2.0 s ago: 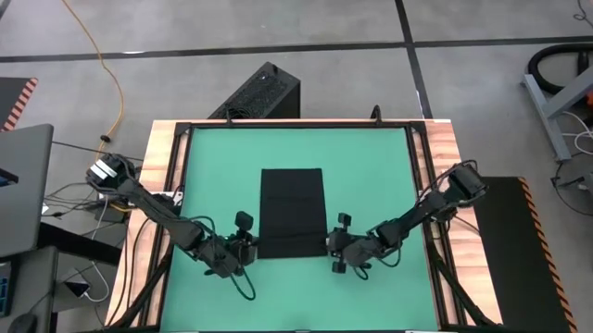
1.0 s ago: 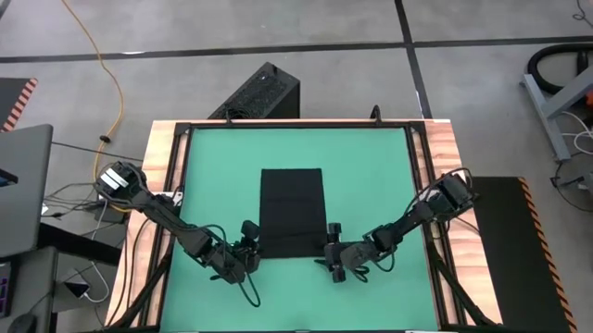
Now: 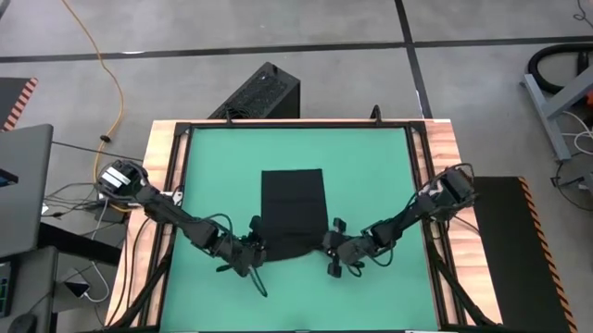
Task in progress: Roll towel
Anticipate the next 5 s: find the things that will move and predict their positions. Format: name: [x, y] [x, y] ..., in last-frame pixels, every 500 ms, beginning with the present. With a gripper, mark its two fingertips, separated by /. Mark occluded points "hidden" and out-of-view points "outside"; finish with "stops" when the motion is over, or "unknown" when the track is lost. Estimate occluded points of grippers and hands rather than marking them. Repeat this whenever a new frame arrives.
robot's left gripper: [273, 245]/[272, 248] [272, 245]/[272, 245] [270, 246]/[270, 246] [272, 239]/[272, 239] [268, 230]/[268, 230] [282, 239]/[282, 239] [281, 246]/[281, 246] [275, 262]/[275, 262] [274, 263]/[274, 263] [272, 269]/[272, 269] [279, 254]/[279, 254]
robot's right gripper: [317, 250]/[317, 250] [316, 242]/[317, 241] [318, 232]/[318, 232] [317, 235]/[317, 235] [320, 241]/[321, 241] [321, 243]/[322, 243] [317, 248]/[317, 248] [320, 245]/[320, 244] [319, 234]/[319, 233] [319, 224]/[319, 223] [320, 223]/[320, 223]

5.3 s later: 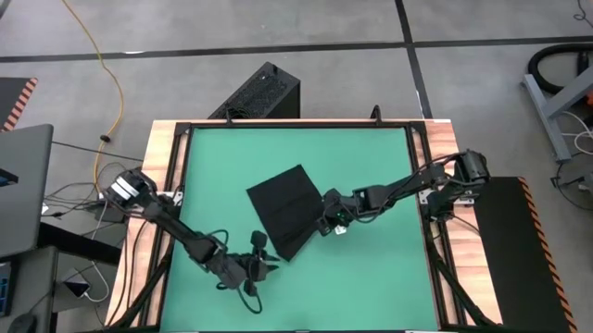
robot's left gripper: [281, 261]/[280, 266] [289, 253]/[288, 266] [288, 253]/[288, 258] [285, 251]/[285, 251] [281, 243]/[281, 243] [278, 237]/[278, 237] [276, 237]/[276, 237] [276, 237]/[276, 237] [275, 237]/[275, 237] [271, 238]/[271, 238] [267, 236]/[267, 236]
robot's right gripper: [319, 223]/[320, 222] [320, 225]/[320, 225] [320, 226]/[320, 226] [321, 235]/[322, 235] [322, 240]/[323, 239] [321, 237]/[322, 235] [322, 228]/[325, 224] [320, 239]/[321, 235] [319, 233]/[319, 231] [316, 220]/[316, 219] [310, 233]/[310, 232]

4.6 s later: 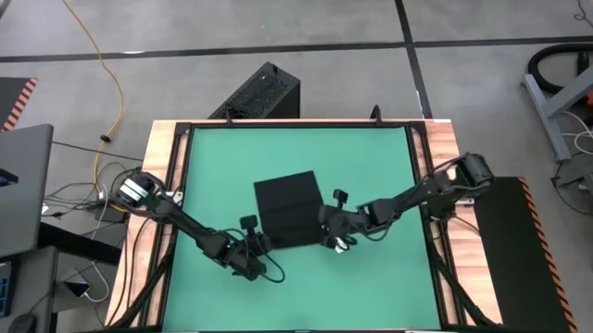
robot's left gripper: [270, 239]/[270, 239] [266, 236]/[266, 236] [264, 235]/[264, 235] [261, 233]/[261, 233] [260, 234]/[260, 234] [261, 231]/[261, 231] [259, 236]/[259, 236] [248, 236]/[248, 237] [253, 240]/[253, 243] [248, 240]/[247, 242] [238, 235]/[238, 238]
robot's right gripper: [314, 218]/[314, 217] [310, 235]/[310, 234] [311, 242]/[310, 240] [304, 238]/[304, 237] [300, 233]/[300, 232] stops

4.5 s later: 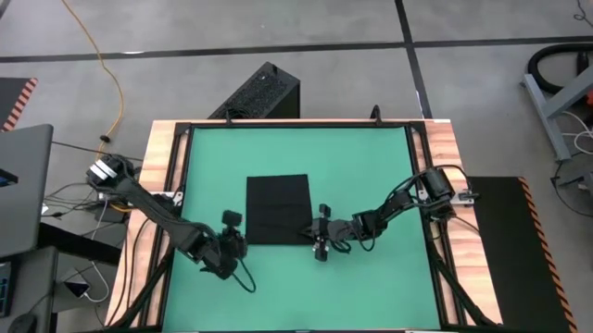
robot's left gripper: [248, 240]/[247, 242] [238, 235]/[238, 238] [251, 229]/[251, 232] [253, 226]/[254, 229] [255, 232]/[255, 237] [256, 235]/[255, 247] [257, 233]/[256, 245] [252, 237]/[252, 240] [251, 238]/[252, 238] [253, 239]/[253, 240] [253, 242]/[253, 243]
robot's right gripper: [301, 235]/[301, 234] [301, 234]/[302, 233] [302, 234]/[302, 233] [302, 235]/[302, 234] [302, 235]/[302, 234] [302, 235]/[302, 234] [302, 235]/[302, 234] [301, 234]/[301, 234] [303, 242]/[302, 235] [302, 252]/[300, 235] [303, 239]/[304, 229]

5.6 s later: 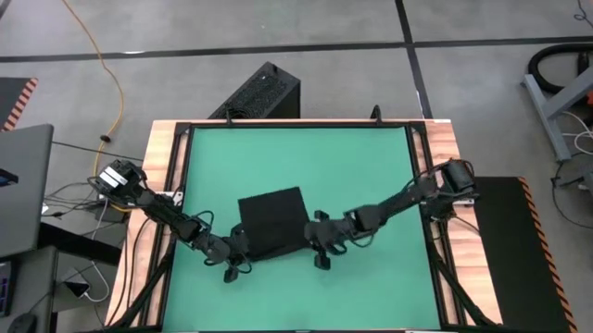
black towel: [274, 224] [273, 222] [274, 220] [276, 216] [276, 216] [276, 216] [276, 216] [276, 216] [275, 215] [273, 212] [272, 210]
robot's left gripper: [254, 260]/[253, 261] [254, 261]/[254, 262] [251, 244]/[251, 245] [252, 237]/[253, 241] [252, 222]/[254, 232] [244, 225]/[245, 228] [253, 248]/[253, 248] [256, 238]/[256, 238] [255, 230]/[255, 230] stops
robot's right gripper: [303, 244]/[303, 243] [301, 235]/[301, 234] [301, 236]/[302, 235] [302, 237]/[302, 235] [302, 238]/[302, 236] [301, 238]/[301, 236] [301, 238]/[301, 236] [301, 238]/[301, 236] [300, 238]/[300, 235] [300, 223]/[301, 217] [300, 209]/[301, 202]

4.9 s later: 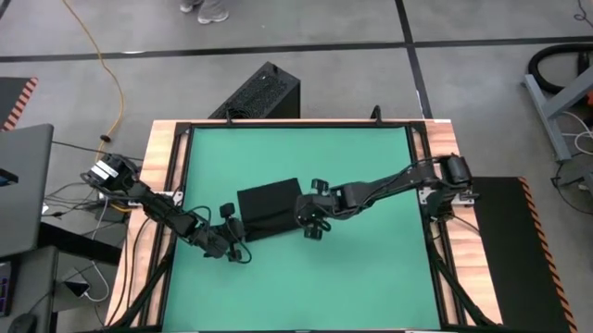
robot's left gripper: [253, 230]/[253, 230] [252, 231]/[252, 231] [253, 233]/[253, 233] [255, 241]/[255, 241] [257, 241]/[257, 244] [256, 232]/[257, 249] [256, 233]/[258, 250] [249, 230]/[252, 243] [248, 237]/[248, 237] stops
robot's right gripper: [300, 215]/[301, 208] [295, 222]/[295, 215] [299, 222]/[299, 216] [295, 228]/[295, 223] [296, 229]/[296, 223] [296, 230]/[296, 224] [296, 230]/[296, 224] [296, 232]/[296, 227] [295, 235]/[294, 229] [309, 252]/[305, 241] [303, 240]/[299, 225]

